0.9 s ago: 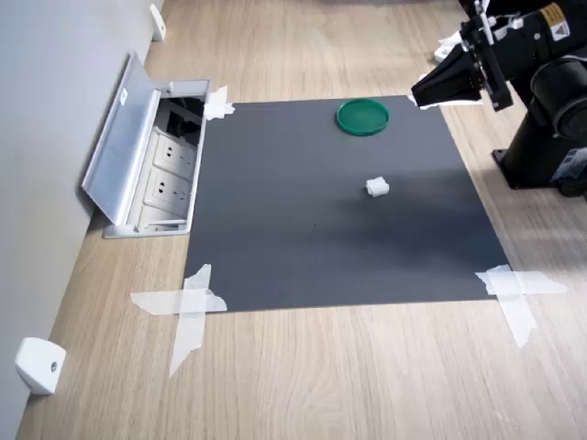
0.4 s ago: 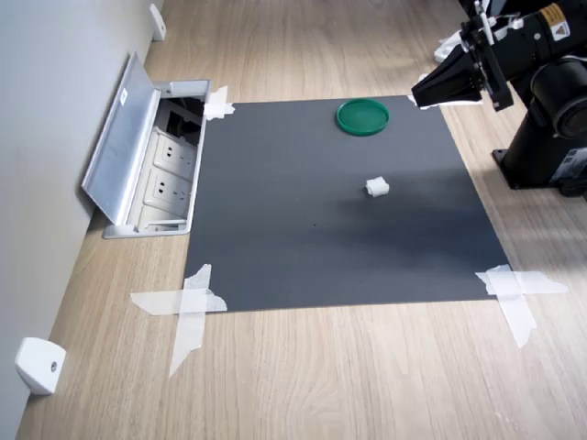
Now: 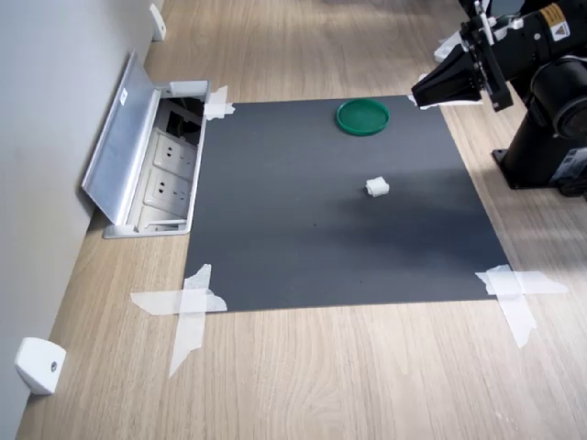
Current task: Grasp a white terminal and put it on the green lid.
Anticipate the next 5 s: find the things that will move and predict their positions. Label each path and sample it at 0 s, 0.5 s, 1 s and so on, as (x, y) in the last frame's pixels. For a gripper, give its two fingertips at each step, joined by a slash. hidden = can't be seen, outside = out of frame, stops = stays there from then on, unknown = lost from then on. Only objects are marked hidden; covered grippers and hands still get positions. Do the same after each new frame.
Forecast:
white terminal: (377, 187) (377, 187) (377, 187) (377, 187) (377, 187) (377, 187) (377, 187) (377, 187) (376, 186) (374, 179) (376, 152)
black robot gripper: (413, 89)/(418, 104) (411, 96)/(417, 109) (434, 86)/(442, 93) (410, 93)/(436, 118) (370, 117)/(395, 148) (371, 143)/(396, 173) (370, 161)/(394, 191) (365, 167)/(389, 198) (366, 175)/(384, 196) (368, 171)/(381, 189) (370, 145)/(381, 161)

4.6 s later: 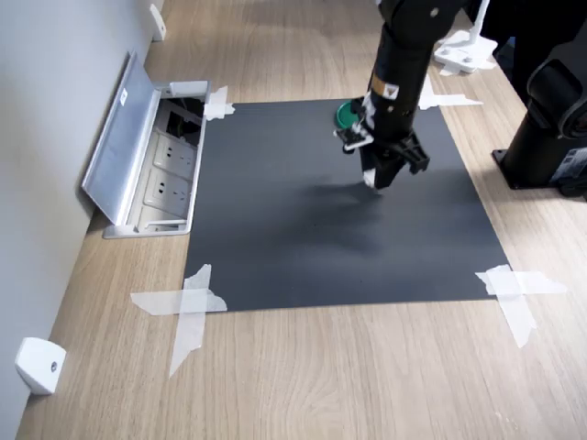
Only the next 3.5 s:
white terminal: (374, 177) (376, 145) (378, 114) (365, 107) (363, 111) stops
black robot gripper: (368, 170)/(381, 187) (371, 139)/(381, 155) (374, 108)/(381, 123) (362, 101)/(369, 116) (359, 100)/(370, 119) (346, 56)/(353, 72) (369, 2)/(373, 12) (399, 91)/(405, 105)

